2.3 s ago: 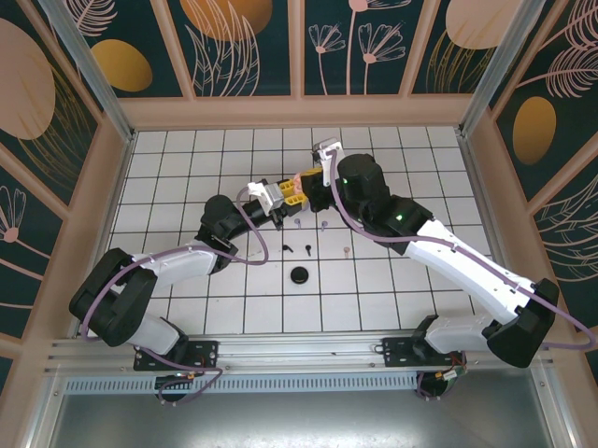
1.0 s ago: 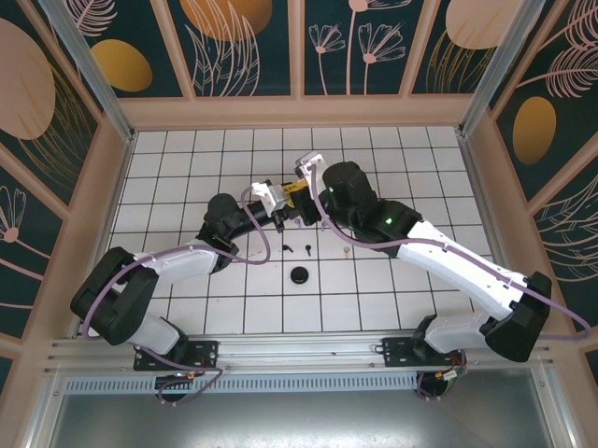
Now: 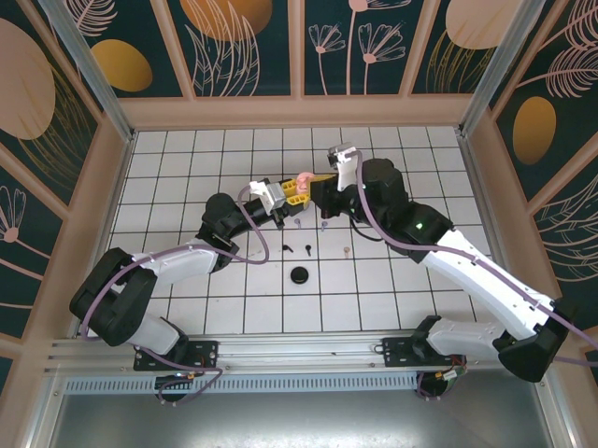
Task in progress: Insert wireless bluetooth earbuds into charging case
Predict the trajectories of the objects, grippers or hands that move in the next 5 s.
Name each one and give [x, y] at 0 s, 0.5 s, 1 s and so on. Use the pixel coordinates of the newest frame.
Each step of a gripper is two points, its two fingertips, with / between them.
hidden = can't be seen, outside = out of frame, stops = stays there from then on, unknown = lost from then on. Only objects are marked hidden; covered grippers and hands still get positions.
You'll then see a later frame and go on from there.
robot's right gripper: [311, 181]/[313, 180] [310, 180]/[312, 179] [309, 178]/[311, 177] [310, 174]/[312, 173] [309, 175]/[311, 174] [305, 178]/[307, 177] [305, 178]/[308, 177] [303, 180]/[309, 177] [289, 179]/[309, 171] [290, 166]/[315, 160] [304, 155]/[330, 151]

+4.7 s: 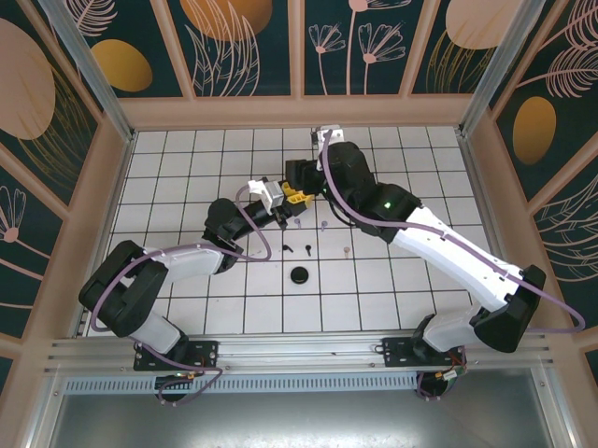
pink charging case: hidden [306, 183] [296, 186] [295, 186] [293, 187] [293, 186] [293, 186] [292, 186] [292, 185] [296, 182] [301, 174]
pink earbud: hidden [303, 184] [292, 188] [291, 188] [290, 188] [289, 187] [289, 187] [288, 187] [288, 186] [292, 183] [297, 175]
robot's left gripper: [309, 184]/[313, 190] [308, 186]/[311, 192] [299, 189]/[303, 194] [296, 190]/[300, 196] [296, 190]/[300, 195] [296, 190]/[300, 195] [296, 189]/[300, 195] [295, 189]/[299, 195] [295, 189]/[299, 194] [298, 185]/[302, 191] [305, 176]/[309, 182]
robot's right gripper: [293, 162]/[318, 156] [337, 168]/[362, 169] [348, 232]/[365, 234] [345, 242]/[357, 243] [341, 245]/[352, 245] [340, 246]/[350, 247] [341, 247]/[349, 247] [343, 246]/[348, 247] [339, 221]/[344, 222] [331, 167]/[337, 168] [322, 150]/[327, 151]

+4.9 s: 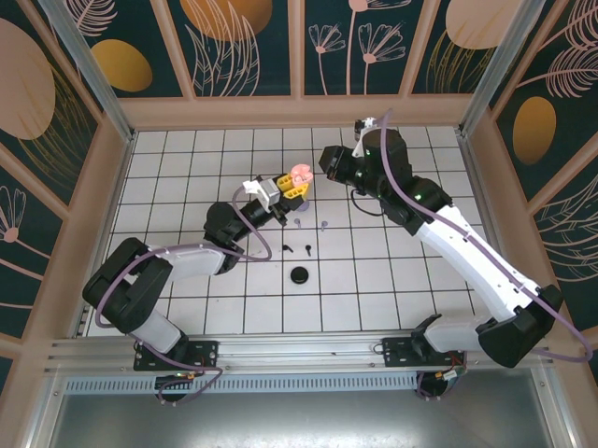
pink charging case: [301, 175] [302, 173] [304, 173] [304, 173] [303, 173] [303, 173] [304, 174] hidden [304, 174] [307, 179] [313, 187]
robot's left gripper: [304, 177]/[308, 183] [307, 175]/[311, 181] [308, 175]/[311, 181] [308, 175]/[311, 181] [308, 176]/[312, 182] [307, 175]/[311, 180] [307, 178]/[311, 183] [308, 179]/[312, 185] [307, 177]/[311, 183] [311, 184]/[314, 190] [314, 189]/[317, 195]
robot's right gripper: [323, 153]/[328, 154] [319, 154]/[323, 155] [313, 154]/[317, 155] [309, 159]/[314, 160] [309, 159]/[313, 160] [307, 158]/[310, 159] [306, 164]/[310, 165] [299, 165]/[314, 168] [307, 162]/[329, 166] [319, 124]/[323, 124] [308, 167]/[309, 167]

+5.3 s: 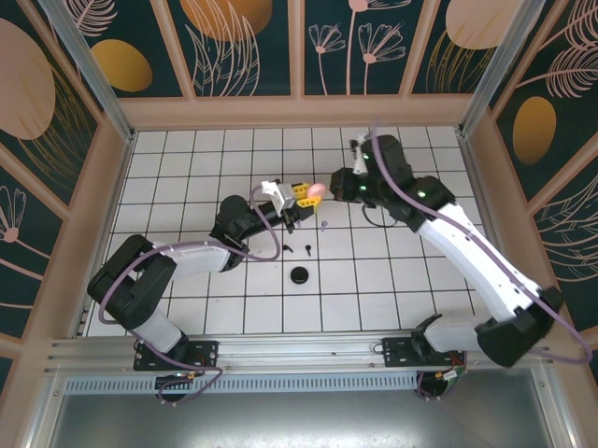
pink charging case: [316, 190] hidden hidden hidden hidden [362, 209] stops
robot's left gripper: [318, 190]/[321, 196] [356, 190]/[360, 193] [367, 211]/[371, 210] [365, 210]/[371, 209] [358, 210]/[370, 208] [335, 177]/[354, 177] [265, 180]/[299, 178] [233, 191]/[265, 184] [229, 188]/[261, 181] stops
robot's right gripper: [333, 180]/[334, 180] [380, 195]/[394, 203] [386, 193]/[401, 202] [386, 193]/[403, 202] [388, 189]/[406, 199] [376, 203]/[395, 212] [325, 252]/[345, 257] [300, 268]/[321, 270] [290, 275]/[310, 278] [282, 264]/[303, 268] [282, 260]/[303, 265]

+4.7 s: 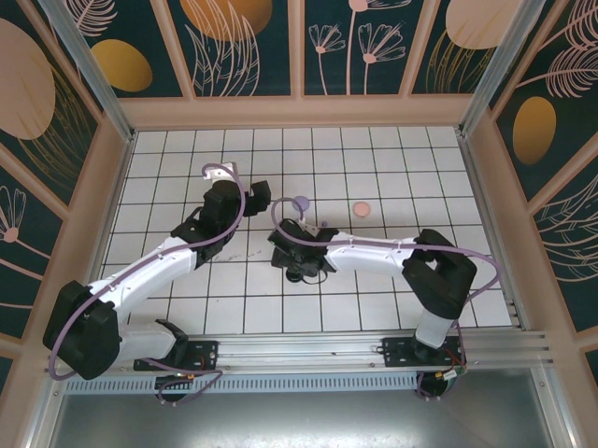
black charging case: [294, 274] [294, 274] [294, 274] [295, 275] [296, 276] [296, 276] [296, 276] [296, 276] hidden [336, 196] [323, 188]
robot's left gripper: [228, 188]/[261, 182] [224, 187]/[257, 180] [224, 186]/[257, 179] [224, 185]/[256, 177] [224, 185]/[256, 177] [224, 184]/[256, 177] [224, 183]/[257, 175] [223, 181]/[256, 174] [227, 186]/[258, 182] [251, 192]/[278, 192] [282, 195]/[299, 197]
robot's right gripper: [279, 259]/[300, 262] [282, 268]/[303, 273] [288, 272]/[302, 275] [286, 277]/[304, 272] [286, 265]/[308, 266] [287, 268]/[309, 274] [286, 272]/[306, 277] [289, 274]/[305, 277] [295, 263]/[310, 267] [331, 194]/[342, 204] [318, 176]/[327, 187]

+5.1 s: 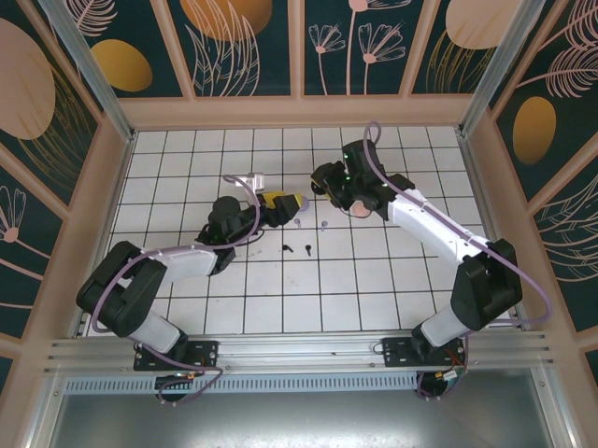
black charging case: [320, 186] [305, 185] [303, 185] [302, 185] [303, 187] [311, 192] [313, 195] stops
robot's left gripper: [286, 192]/[301, 194] [296, 188]/[306, 189] [299, 187]/[304, 188] [300, 186]/[303, 186] [300, 188]/[302, 188] [309, 192]/[311, 194] [313, 196]/[314, 198] stops
robot's right gripper: [314, 178]/[323, 189] [298, 179]/[308, 189] [295, 180]/[305, 190] [294, 177]/[306, 189] [323, 166]/[336, 181] [327, 190]/[341, 190] [318, 197]/[330, 194] [322, 188]/[332, 188] [329, 191]/[338, 189] [325, 197]/[331, 195] [321, 199]/[326, 198]

